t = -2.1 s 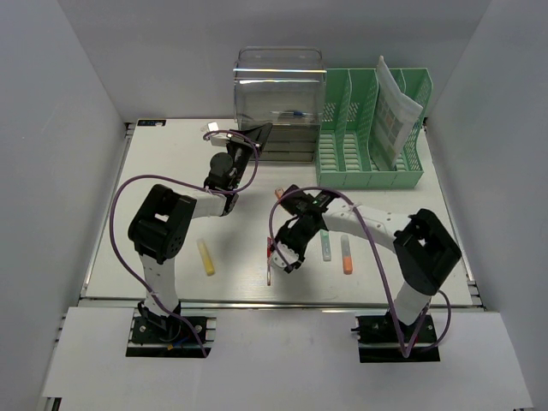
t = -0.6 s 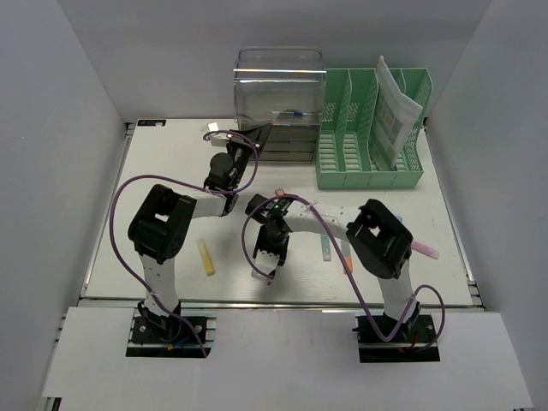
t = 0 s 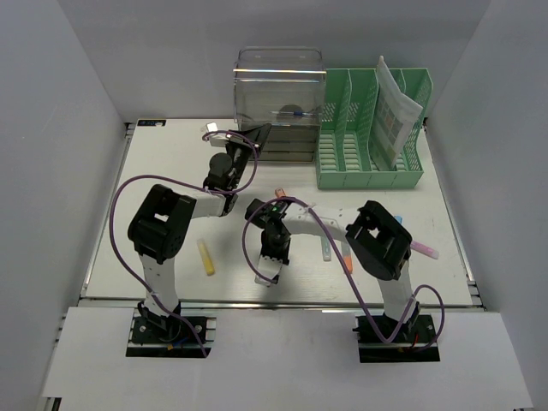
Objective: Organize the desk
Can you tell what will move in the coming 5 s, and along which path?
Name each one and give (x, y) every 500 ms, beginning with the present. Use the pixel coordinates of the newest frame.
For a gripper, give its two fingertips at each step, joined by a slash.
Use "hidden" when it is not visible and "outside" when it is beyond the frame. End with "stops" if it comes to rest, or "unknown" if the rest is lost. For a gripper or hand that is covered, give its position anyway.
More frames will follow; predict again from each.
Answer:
red pen: hidden (278, 265) hidden (289, 153) (288, 141) (289, 135) (290, 135) (291, 132) (293, 128) (296, 120) (297, 119)
robot's right gripper: (275, 255)/(274, 255) (290, 256)/(289, 255) (305, 196)/(304, 194) (301, 154)/(301, 153) (295, 141)/(296, 140) (301, 134)/(301, 133) (303, 135)/(303, 135) (305, 131)/(305, 130) (305, 130)/(305, 129) (307, 119)/(307, 118) (307, 117)/(307, 117)

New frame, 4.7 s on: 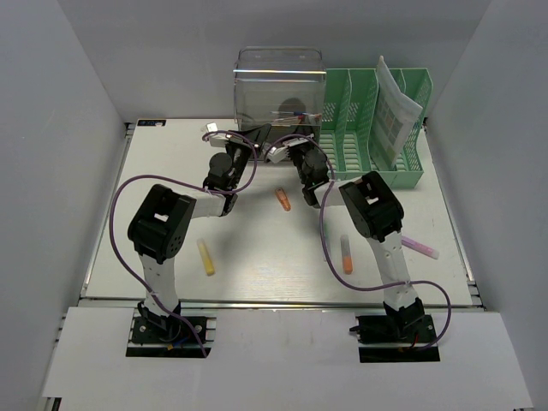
red pen: (298, 117) (296, 121) (296, 122) (296, 125) (296, 126) (296, 126) (291, 119) (284, 109) stops
blue pen: (292, 113) (292, 113) (292, 113) (292, 113) (292, 113) (292, 113) (290, 110) (286, 105) stops
robot's left gripper: (267, 125)/(267, 123) (267, 125)/(267, 123) (267, 123)/(267, 122) (266, 124)/(266, 122) (266, 124)/(266, 122) (266, 124)/(266, 123) (266, 128)/(266, 126) (264, 133)/(264, 132) (262, 150)/(271, 139) (269, 163)/(270, 161) (272, 146)/(273, 142)
robot's right gripper: (307, 116)/(307, 116) (307, 119)/(307, 118) (311, 118)/(305, 106) (312, 128)/(307, 119) (316, 152)/(313, 143) (318, 155)/(321, 148) (330, 132)/(330, 132) (351, 128)/(351, 128) (339, 150)/(341, 149) (339, 161)/(345, 158) (336, 165)/(345, 162)

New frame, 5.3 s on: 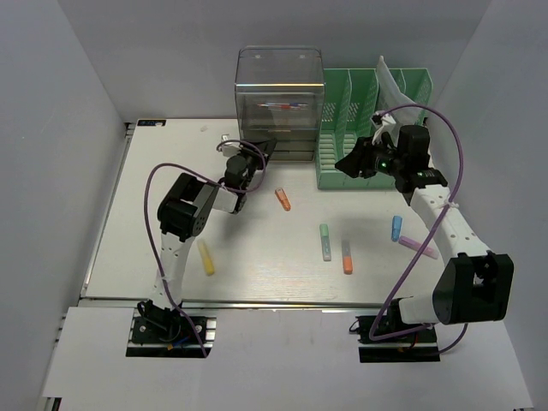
clear organizer drawer: (277, 134) (277, 134) (277, 134) (277, 134) (277, 140) (276, 146) (276, 151) stops
robot's left gripper: (273, 143)/(275, 139) (272, 146)/(274, 141) (271, 143)/(273, 138) (273, 140)/(273, 139) (270, 143)/(271, 142) (269, 153)/(269, 151) (270, 162)/(273, 156) (265, 172)/(273, 160) (202, 163)/(225, 152) (182, 188)/(206, 177) (207, 192)/(227, 192)
robot's right gripper: (336, 164)/(345, 162) (338, 161)/(348, 159) (340, 162)/(349, 159) (340, 161)/(350, 159) (340, 163)/(349, 160) (340, 162)/(350, 160) (338, 163)/(352, 159) (337, 167)/(353, 162) (336, 176)/(355, 166) (327, 187)/(347, 171) (330, 198)/(350, 183)

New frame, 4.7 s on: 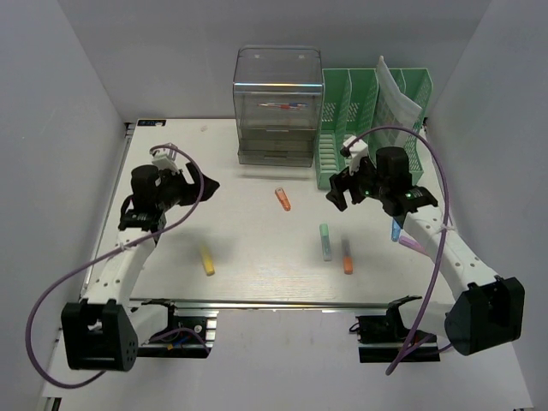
small blue cutter: (396, 229) (396, 229) (396, 229) (396, 229) (396, 229) (396, 229) (377, 208) (322, 168) hidden hidden hidden
robot's left gripper: (197, 187)/(218, 183) (206, 196)/(226, 197) (199, 200)/(221, 200) (195, 198)/(218, 198) (195, 198)/(218, 199) (196, 199)/(219, 199) (197, 200)/(220, 200) (204, 200)/(225, 201) stops
robot's right gripper: (328, 195)/(348, 179) (329, 202)/(347, 188) (346, 211)/(368, 199) (388, 218)/(407, 215) (389, 227)/(412, 228) (389, 227)/(405, 227) (382, 220)/(389, 219) (313, 157)/(316, 151) (303, 143)/(304, 136) (297, 146)/(298, 137) (293, 148)/(295, 135)

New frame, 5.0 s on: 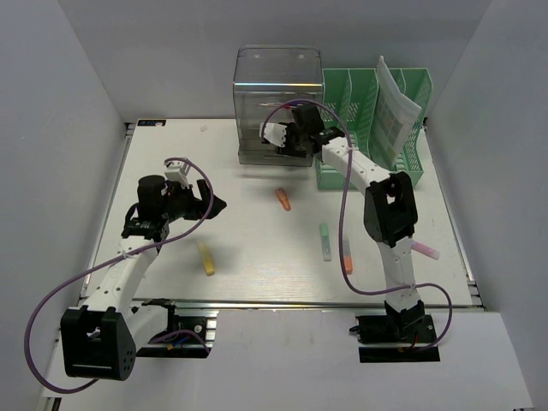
small orange cutter: (283, 199) (283, 199) (283, 199) (283, 199) (283, 199) (283, 199) hidden hidden hidden hidden (271, 155)
robot's left gripper: (205, 202)/(226, 203) (207, 202)/(225, 203) (220, 203)/(239, 201) (263, 204)/(285, 200) (273, 201)/(291, 195) (273, 204)/(288, 198) (277, 202)/(283, 199) (275, 194)/(282, 191) (276, 156)/(280, 149) (273, 141)/(275, 134) (270, 149)/(272, 134)
robot's right gripper: (293, 148)/(295, 135) (282, 158)/(291, 146) (293, 181)/(308, 174) (333, 162)/(343, 161) (342, 161)/(352, 159) (343, 164)/(353, 162) (344, 164)/(353, 163) (345, 166)/(353, 165) (347, 164)/(355, 163) stops

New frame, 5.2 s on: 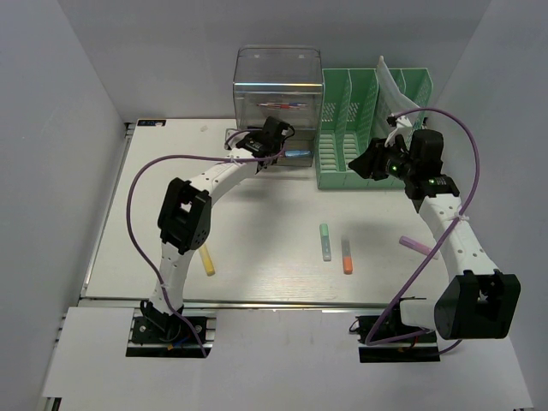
clear organizer drawer: (276, 152) (276, 152) (276, 152) (276, 152) (276, 148) (277, 140) (277, 135) stops
small blue cutter: (297, 153) (297, 153) (297, 153) hidden hidden hidden hidden hidden hidden (299, 137) (299, 137)
small orange cutter: (271, 155) (271, 155) (270, 155) (270, 155) (270, 153) (271, 146) (272, 142) stops
robot's left gripper: (271, 150)/(274, 133) (273, 152)/(275, 150) (240, 186)/(256, 188) (216, 186)/(236, 189) (208, 180)/(229, 183) (206, 181)/(228, 184) (206, 182)/(228, 185) (210, 184)/(231, 186) (250, 186)/(259, 184) (267, 176)/(270, 171) (271, 160)/(274, 154)
robot's right gripper: (350, 163)/(358, 162) (345, 175)/(345, 175) (305, 184)/(305, 184) (292, 163)/(292, 163) (291, 156)/(291, 156) (294, 148)/(294, 148) (294, 148)/(294, 148) (286, 155)/(293, 146) (316, 143)/(316, 143) (355, 153)/(355, 153) (356, 154)/(356, 154)

